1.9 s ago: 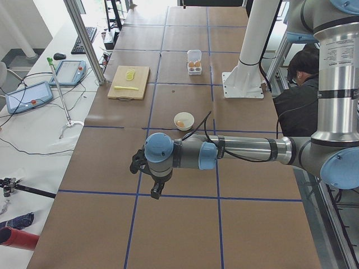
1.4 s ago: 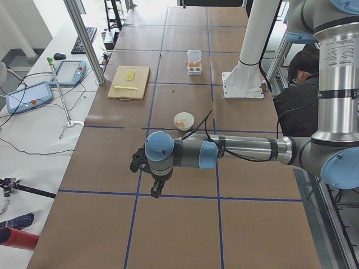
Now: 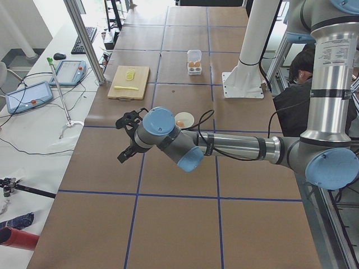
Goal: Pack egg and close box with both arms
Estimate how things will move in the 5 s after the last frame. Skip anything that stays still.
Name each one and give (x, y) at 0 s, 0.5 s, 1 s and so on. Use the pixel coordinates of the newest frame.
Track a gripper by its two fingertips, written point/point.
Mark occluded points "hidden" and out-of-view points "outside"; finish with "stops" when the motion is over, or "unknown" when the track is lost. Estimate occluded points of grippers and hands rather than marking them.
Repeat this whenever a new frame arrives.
robot's left gripper: (124, 158)/(141, 146) (135, 139)/(150, 128) (156, 123)/(167, 111) (171, 120)/(178, 109) (179, 124)/(184, 116) (180, 122)/(185, 116) (180, 124)/(185, 117) (180, 125)/(185, 117) stops

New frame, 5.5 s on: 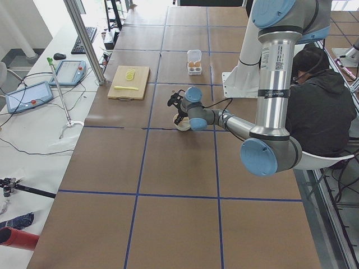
brown egg: (177, 121) (176, 110) (174, 100) hidden hidden hidden hidden hidden hidden hidden hidden
robot's left gripper: (177, 123)/(182, 116) (176, 115)/(182, 108) (173, 95)/(177, 87) (178, 73)/(179, 63) (185, 65)/(187, 56) (191, 68)/(193, 60) (195, 68)/(196, 60) (197, 67)/(199, 58) (196, 66)/(199, 57) (195, 66)/(198, 54) (192, 68)/(195, 56)

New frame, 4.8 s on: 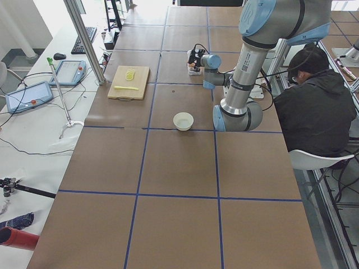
robot's left gripper: (193, 67)/(197, 54) (186, 73)/(191, 61) (171, 80)/(176, 68) (148, 96)/(156, 87) (141, 143)/(149, 129) (154, 190)/(158, 171) (163, 194)/(165, 174) (162, 192)/(164, 172) (159, 190)/(162, 170) stops
robot's right gripper: (174, 5)/(173, 0) (174, 5)/(173, 0) (174, 5)/(173, 1) (175, 5)/(173, 1) (175, 5)/(173, 1) (175, 7)/(174, 4) (178, 21)/(178, 20) (184, 34)/(184, 34) (188, 51)/(188, 51) (192, 62)/(192, 62) (188, 55)/(188, 55)

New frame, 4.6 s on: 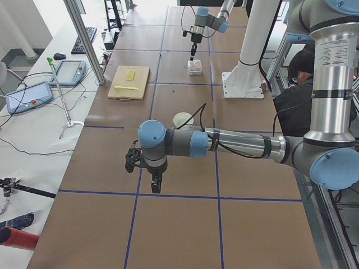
robot's left gripper: (158, 190)/(161, 170) (158, 190)/(161, 170) (156, 188)/(159, 168) (157, 188)/(159, 169) (157, 188)/(160, 168) (163, 194)/(168, 174) stops
robot's right gripper: (191, 61)/(191, 61) (186, 53)/(187, 51) (177, 36)/(177, 30) (179, 16)/(178, 10) (185, 11)/(185, 5) (185, 9)/(185, 3) stops

